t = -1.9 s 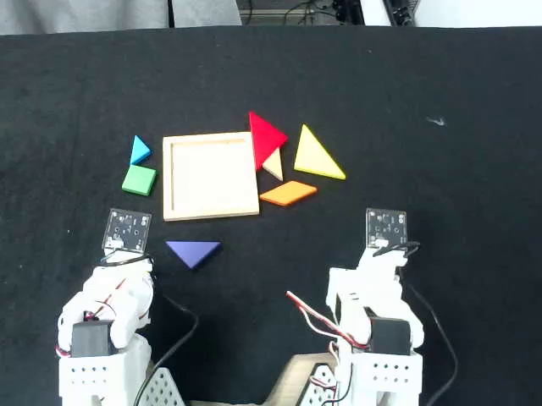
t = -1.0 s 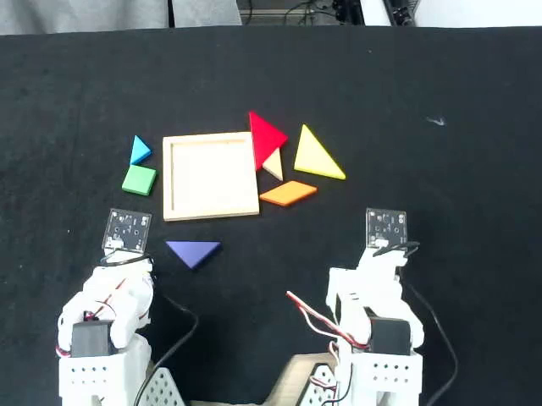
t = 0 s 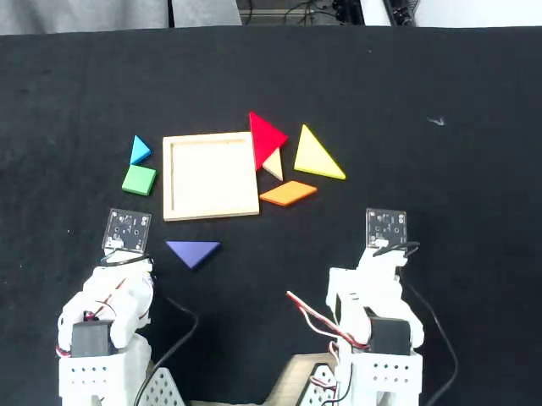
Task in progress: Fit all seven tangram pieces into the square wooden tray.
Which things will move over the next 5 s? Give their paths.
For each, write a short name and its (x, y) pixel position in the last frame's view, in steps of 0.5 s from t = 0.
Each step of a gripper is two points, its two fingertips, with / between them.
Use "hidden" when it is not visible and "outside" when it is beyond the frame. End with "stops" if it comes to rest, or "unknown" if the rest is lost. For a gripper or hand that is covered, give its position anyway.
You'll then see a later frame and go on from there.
left gripper: (124, 264)/(129, 264) (124, 264)/(129, 264) (124, 261)/(129, 260) (124, 252)/(131, 251) (124, 244)/(132, 242) (113, 221)/(123, 218) (98, 204)/(114, 198) (81, 198)/(104, 190) (39, 178)/(72, 169) (21, 154)/(59, 148) (57, 154)/(90, 146)
right gripper: (373, 264)/(379, 264) (373, 264)/(379, 264) (372, 264)/(378, 264) (371, 264)/(377, 264) (370, 263)/(376, 263) (366, 257)/(373, 257) (353, 227)/(372, 233) (374, 199)/(415, 205) (411, 185)/(470, 190) (432, 167)/(499, 171) (407, 150)/(460, 148)

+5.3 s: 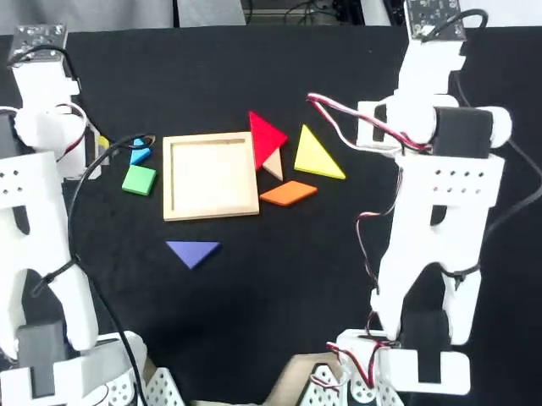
large yellow triangle: (316, 156) (316, 156) (316, 156) hidden (316, 156) (317, 157) (318, 155) (318, 151) (319, 146) hidden (314, 138)
left gripper: (78, 154)/(108, 145) (99, 167)/(125, 156) (121, 179)/(142, 167) (121, 178)/(140, 159) (118, 178)/(135, 158) (118, 178)/(135, 158) (118, 178)/(135, 158) (118, 178)/(135, 158) (115, 178)/(132, 158) stops
right gripper: (392, 140)/(436, 134) (352, 156)/(388, 142) (312, 172)/(340, 150) (306, 169)/(335, 145) (307, 167)/(334, 146) (305, 166)/(332, 145) (305, 169)/(330, 146) (310, 158)/(336, 137) (308, 160)/(335, 137) (309, 163)/(336, 139) (312, 155)/(339, 133)

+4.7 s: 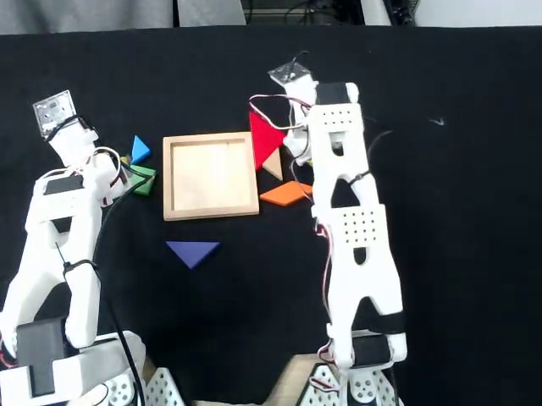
large yellow triangle: hidden (314, 138) (316, 137) (319, 138) (322, 139) (323, 139) (323, 139) (323, 151) hidden hidden hidden
right gripper: (312, 162)/(339, 139) (310, 152)/(337, 130) (303, 150)/(330, 129) (309, 158)/(335, 134) (330, 157)/(355, 135) (327, 149)/(352, 127) (332, 150)/(357, 131) (336, 158)/(359, 140) (335, 169)/(357, 149) (331, 179)/(353, 159) (328, 190)/(349, 169)

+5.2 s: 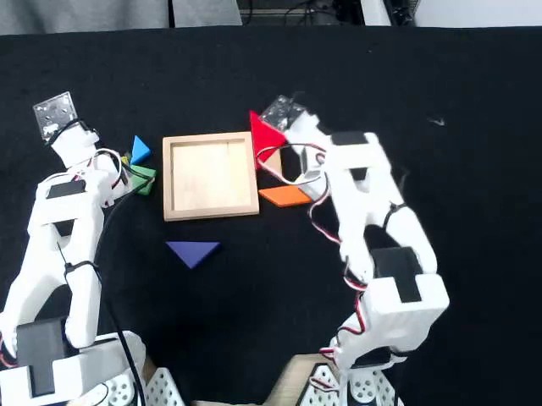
large yellow triangle: hidden hidden hidden hidden hidden hidden (334, 167) (331, 163) (332, 163) (332, 159) (315, 180)
right gripper: (326, 194)/(347, 173) (325, 191)/(347, 169) (326, 192)/(347, 170) (324, 191)/(345, 168) (330, 187)/(350, 164) (333, 186)/(351, 163) (335, 185)/(350, 162) (335, 180)/(346, 157) (340, 178)/(348, 159) (342, 173)/(348, 156) (327, 194)/(332, 177)

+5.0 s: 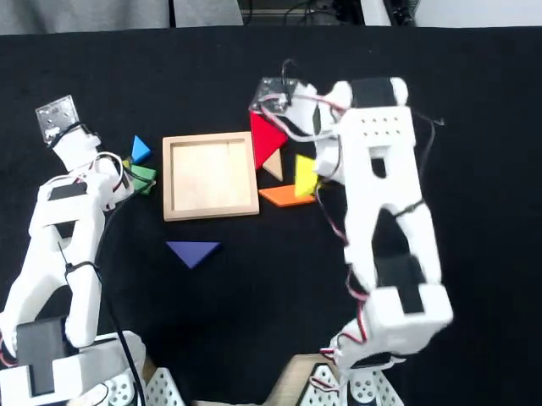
large yellow triangle: (315, 180) (302, 223) hidden hidden hidden (301, 213) (286, 208) (227, 185) (219, 200) (213, 211) (213, 210)
square wooden tray: (211, 176) (211, 176) (211, 176) (211, 176) (211, 176) (211, 176) (211, 176) (211, 178) (212, 186) (213, 192) (213, 192)
left gripper: (116, 181)/(131, 162) (116, 182)/(131, 163) (116, 182)/(131, 163) (116, 182)/(131, 163) (116, 182)/(131, 163) (116, 182)/(131, 163) (113, 183)/(128, 164) (98, 188)/(112, 168) (96, 189)/(108, 169) stops
right gripper: (327, 194)/(332, 177) (307, 226)/(311, 209) (312, 251)/(316, 235) (312, 262)/(317, 246) (307, 244)/(311, 227) (310, 230)/(314, 213) (294, 221)/(298, 204) (236, 198)/(238, 181) (227, 210)/(229, 193) (221, 220)/(221, 202) (220, 214)/(221, 194)

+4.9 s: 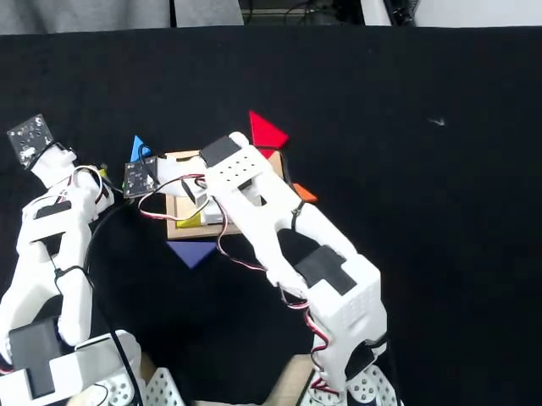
large yellow triangle: (213, 211) (213, 206) (213, 210) (212, 220) stops
large red triangle: (266, 140) (266, 140) (266, 140) (266, 140) hidden hidden (297, 158) (313, 166) (334, 176) (354, 186) (348, 214)
small tan triangle: (274, 164) hidden hidden (274, 164) hidden hidden (279, 184) stops
right gripper: (218, 219)/(219, 200) (228, 195)/(229, 170) (227, 193)/(231, 171) (220, 207)/(223, 186) (249, 180)/(259, 158) (263, 168)/(278, 145) (294, 167)/(310, 145) (319, 171)/(334, 151) (341, 176)/(354, 158) (362, 180)/(374, 165) (355, 201)/(364, 186)

